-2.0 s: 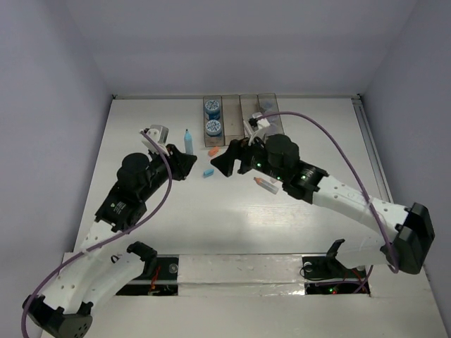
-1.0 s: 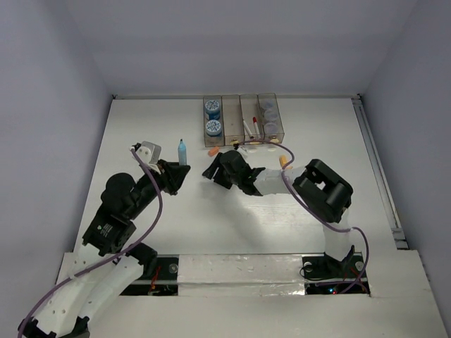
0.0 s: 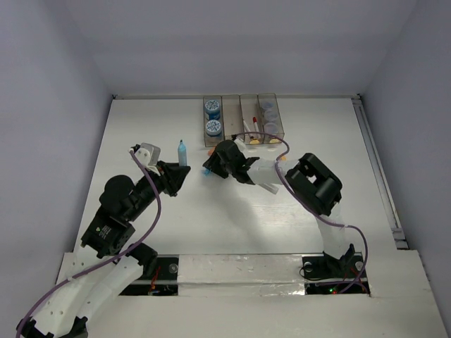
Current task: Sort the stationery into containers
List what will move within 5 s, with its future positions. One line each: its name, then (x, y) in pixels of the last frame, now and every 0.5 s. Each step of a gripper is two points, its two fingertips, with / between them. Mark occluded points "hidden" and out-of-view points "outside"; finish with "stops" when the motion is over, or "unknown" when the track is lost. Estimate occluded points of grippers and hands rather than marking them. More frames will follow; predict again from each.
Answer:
blue highlighter: (183, 154) (180, 156) (177, 157) (185, 156) (209, 149) (214, 143) stops
blue highlighter cap: (208, 172) (207, 171) (206, 171) (209, 169) (223, 133) (228, 116) (223, 116) (220, 119) (219, 120) (219, 119) (216, 124)
left gripper: (190, 168)/(187, 171) (188, 169)/(185, 173) (186, 170)/(183, 174) (193, 169)/(190, 173) (216, 163)/(213, 166) (221, 157)/(218, 159) (222, 159)/(219, 162) stops
right gripper: (203, 165)/(211, 173) (203, 167)/(210, 172) (202, 168)/(209, 172) (204, 166)/(210, 170) (219, 132)/(224, 136) (226, 115)/(230, 118) (222, 116)/(226, 119) (219, 120)/(223, 123) (218, 120)/(223, 123) (218, 120)/(223, 123) (215, 124)/(219, 127)

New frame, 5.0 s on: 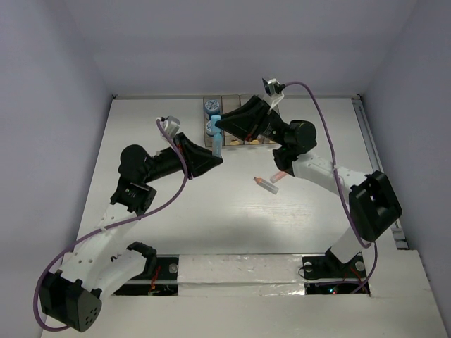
blue highlighter: (217, 145) (214, 143) (216, 146) (216, 159) (218, 166) (222, 162) (228, 145) (232, 121) (232, 121) (234, 127) (235, 127)
blue highlighter cap: (216, 124) (214, 128) (218, 133) (216, 145) (218, 151) (223, 146) (227, 129) (231, 109) (231, 110) (234, 119) (235, 120)
left gripper: (223, 160)/(219, 163) (221, 159)/(217, 162) (221, 163)/(218, 165) (222, 174)/(219, 177) (224, 180)/(221, 183) (221, 178)/(216, 178) (211, 171)/(197, 162) (205, 171)/(186, 162) (204, 172)/(185, 164) stops
right gripper: (215, 124)/(219, 127) (214, 129)/(218, 132) (216, 133)/(221, 136) (215, 146)/(219, 148) (217, 152)/(221, 155) (220, 147)/(225, 150) (224, 130)/(229, 132) (228, 110)/(233, 112) (227, 107)/(235, 112) (236, 122)/(248, 129) (257, 172)/(273, 175)

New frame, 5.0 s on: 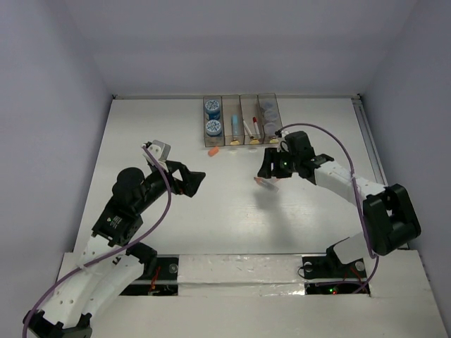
orange highlighter cap: (214, 151) (214, 151) (214, 151) hidden hidden hidden (230, 185) hidden hidden hidden hidden
right gripper: (258, 175)/(275, 177) (252, 177)/(266, 175) (212, 172)/(227, 173) (205, 164)/(218, 166) (206, 165)/(216, 167) (217, 173)/(226, 175) (225, 198)/(236, 194) (220, 209)/(234, 203) (217, 209)/(231, 204) (221, 200)/(234, 195) (224, 193)/(236, 189)

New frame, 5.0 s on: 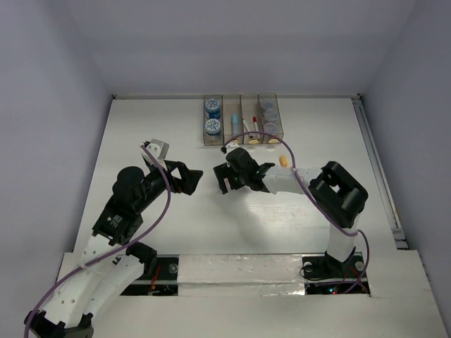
grey highlighter with orange tip: (266, 185) (266, 185) (266, 185) (266, 187) (259, 183) (219, 169) (207, 162) (199, 158) (191, 154) stops
left gripper: (203, 172)/(185, 164) (203, 172)/(184, 164) (203, 172)/(184, 164) (202, 171)/(183, 163) (210, 174)/(188, 161) (211, 173)/(189, 157) (207, 171)/(190, 159) (203, 169)/(192, 164) (200, 166)/(195, 168) stops
right gripper: (223, 193)/(236, 189) (254, 176)/(268, 173) (254, 189)/(267, 182) (257, 185)/(264, 181) (251, 178)/(258, 177) (211, 160)/(218, 164) (199, 154)/(206, 157) (192, 151)/(199, 154) (186, 147)/(191, 151) (207, 161)/(224, 170) (220, 177)/(240, 183)

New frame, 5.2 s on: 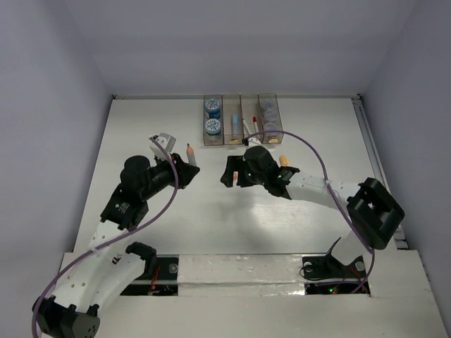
orange highlighter cap: (231, 177) (231, 177) (231, 177) (232, 177) (233, 176) (224, 136) (201, 129) (190, 136) (189, 136) (189, 138) (188, 141)
right gripper: (223, 184)/(240, 187) (223, 182)/(239, 183) (223, 180)/(238, 179) (225, 179)/(237, 177) (228, 179)/(236, 177) (219, 138)/(225, 139) (196, 131)/(201, 133) (186, 138)/(191, 140) (185, 138)/(190, 141) (184, 140)/(190, 143) (183, 143)/(189, 146)

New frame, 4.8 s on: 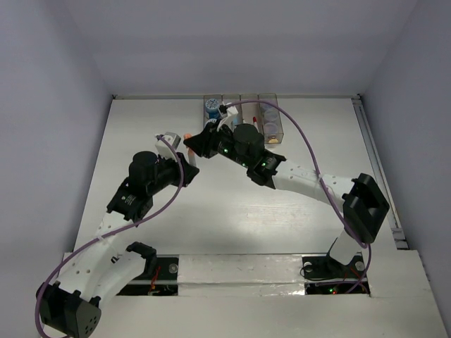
orange highlighter cap: (188, 140) (188, 143) (189, 147) (190, 150) (194, 155) (197, 156) (202, 156) (218, 137) (223, 103) (228, 116) (229, 119)
grey highlighter with orange tip: (192, 157) (190, 156) (191, 158) (191, 161) (194, 166) (196, 167) (199, 168) (216, 152) (223, 116) (227, 125) (229, 127)
left gripper: (199, 169)/(195, 172) (198, 170)/(195, 172) (198, 172)/(194, 174) (198, 176)/(194, 178) (200, 181)/(195, 183) (200, 182)/(196, 184) (202, 183)/(197, 184) (207, 168)/(187, 151) (205, 174)/(185, 161) (204, 174)/(185, 164) (204, 176)/(180, 165)
right gripper: (183, 142)/(189, 144) (183, 145)/(189, 147) (184, 149)/(190, 151) (185, 152)/(191, 155) (190, 157)/(195, 159) (193, 158)/(199, 160) (197, 158)/(202, 160) (215, 138)/(221, 140) (220, 104)/(226, 106) (224, 115)/(234, 117) (254, 141)/(266, 145)

